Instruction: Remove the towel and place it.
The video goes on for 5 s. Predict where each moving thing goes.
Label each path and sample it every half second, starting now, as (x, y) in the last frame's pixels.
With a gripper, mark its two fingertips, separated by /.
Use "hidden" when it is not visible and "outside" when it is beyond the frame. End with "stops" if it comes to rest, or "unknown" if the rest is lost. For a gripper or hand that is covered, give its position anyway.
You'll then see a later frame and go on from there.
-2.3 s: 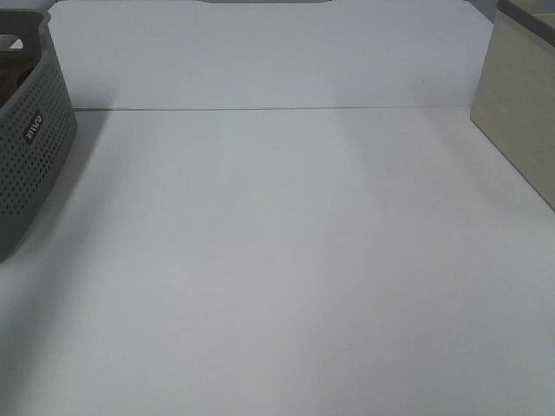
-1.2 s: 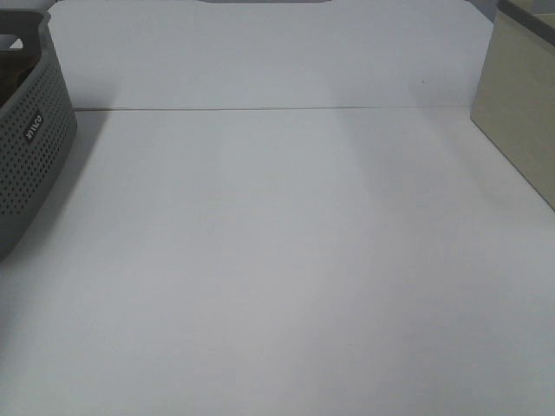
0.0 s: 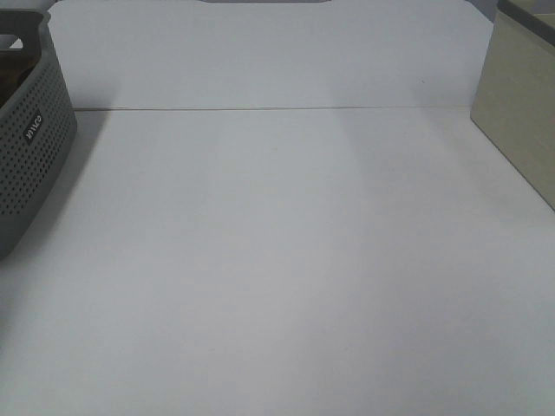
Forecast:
brown towel: (12, 76) (11, 72) (12, 63) (27, 55) (64, 60) (126, 57) (152, 73) (149, 74) (165, 81) (162, 81) (152, 77)
right gripper: outside outside outside outside outside (398, 132)/(432, 79) (293, 94)/(304, 45) (248, 138)/(261, 78) (235, 127)/(242, 105) outside outside

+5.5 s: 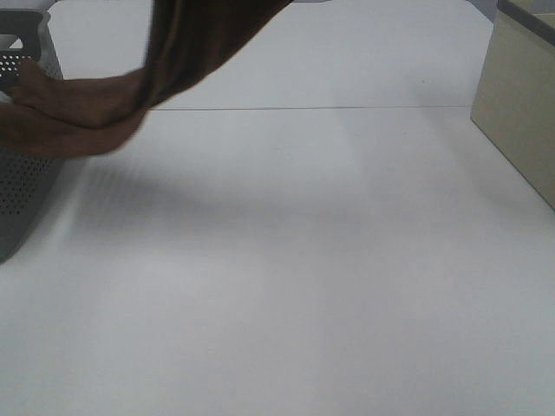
brown towel: (143, 74) (369, 111) (283, 85) (258, 73) (263, 67) (269, 62) (264, 61) (255, 64) (275, 65) (275, 66) (265, 66)

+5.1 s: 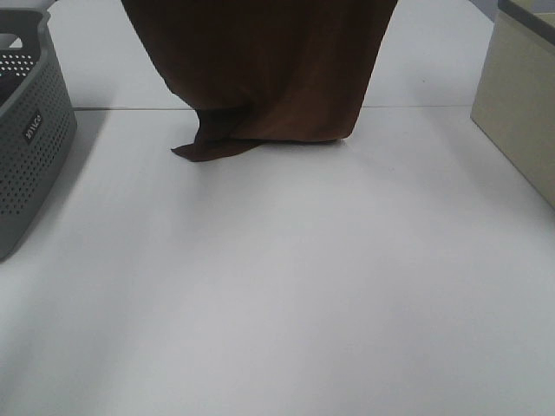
brown towel: (264, 66) (264, 86) (275, 115) (269, 118) (271, 136) (280, 167) (284, 231) (286, 304) (290, 326) (296, 324) (297, 324)

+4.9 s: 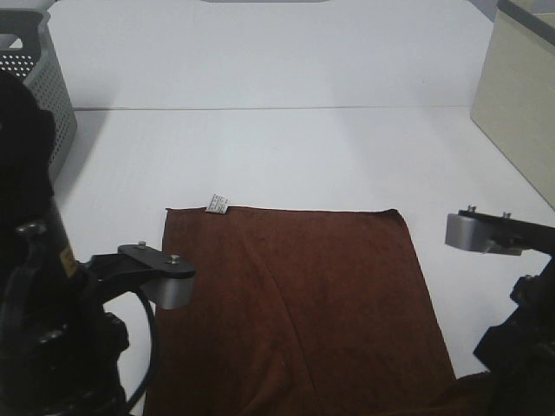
left gripper: outside outside outside outside (112, 269)/(183, 283) (104, 228)/(167, 233) (134, 224)/(191, 225) (142, 224)/(199, 225) (171, 232)/(225, 230) (188, 239)/(202, 239) (191, 243)/(196, 242)
right gripper: outside outside outside outside (434, 225)/(494, 240) (409, 210)/(463, 221) (398, 229)/(450, 241) (392, 222)/(443, 235) (358, 218)/(409, 226) (368, 221)/(390, 225) (381, 226)/(386, 228)

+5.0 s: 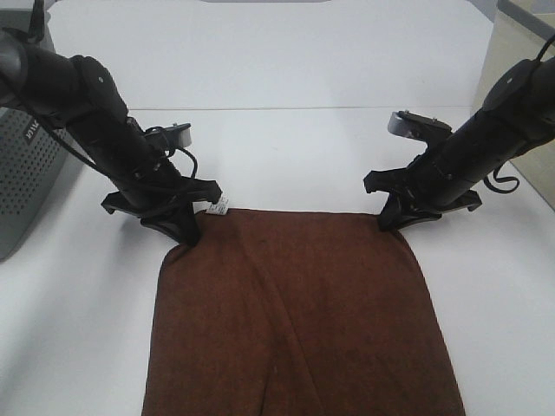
brown towel: (297, 326) (295, 322) (294, 319) (287, 294) (287, 267) (282, 256) (281, 260) (280, 264) (279, 266) (278, 264) (277, 260)
left gripper: (191, 243)/(196, 242) (186, 237)/(191, 236) (180, 230)/(185, 230) (184, 170)/(189, 168) (189, 108)/(195, 106) (199, 73)/(205, 71) (205, 84)/(210, 82) (211, 95)/(216, 93) (215, 102)/(220, 99) (210, 100)/(216, 98) (202, 97)/(207, 94)
right gripper: (381, 226)/(386, 228) (383, 220)/(388, 222) (386, 214)/(391, 216) (380, 162)/(386, 163) (375, 95)/(381, 97) (372, 75)/(377, 77) (365, 81)/(371, 83) (359, 87)/(365, 90) (358, 93)/(363, 96) stops

